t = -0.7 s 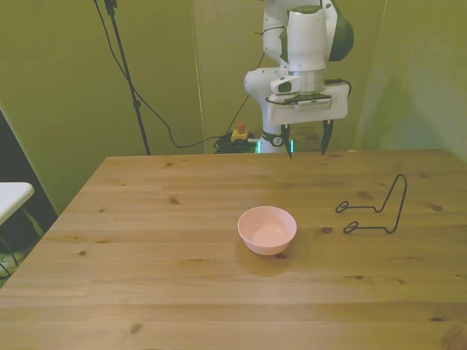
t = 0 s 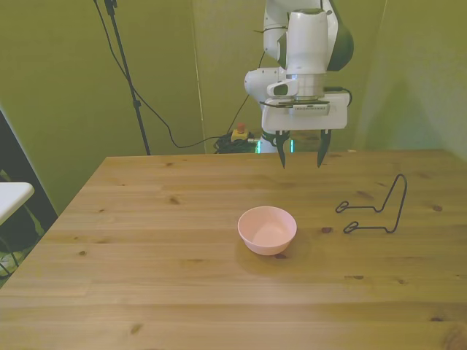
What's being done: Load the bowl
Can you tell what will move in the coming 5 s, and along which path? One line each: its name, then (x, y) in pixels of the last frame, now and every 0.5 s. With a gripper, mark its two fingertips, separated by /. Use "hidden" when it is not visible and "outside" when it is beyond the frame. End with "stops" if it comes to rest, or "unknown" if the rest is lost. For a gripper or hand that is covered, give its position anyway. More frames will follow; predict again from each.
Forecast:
pink bowl: (267, 230) (267, 230) (267, 230) (267, 230) (267, 230) (267, 230) (282, 208) (307, 174) (335, 175) (371, 184) (376, 190)
gripper: (285, 165)/(317, 164) (271, 181)/(307, 183) (280, 217)/(316, 220) (276, 227)/(312, 231) (278, 229)/(304, 232) (286, 230)/(297, 231) (294, 225)/(294, 225) (321, 167)/(321, 167) (362, 155)/(362, 155) (387, 162)/(387, 162) (393, 165)/(393, 165)

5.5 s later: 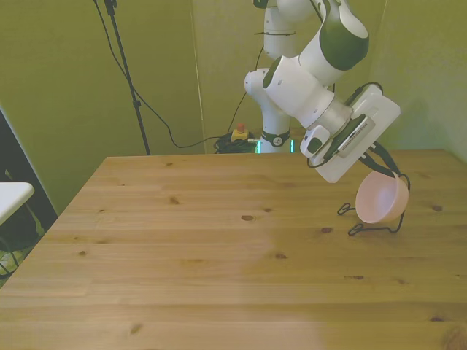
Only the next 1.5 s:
gripper: (394, 174)/(394, 174) (390, 178)/(390, 178) (385, 180)/(390, 176) (359, 164)/(377, 151)

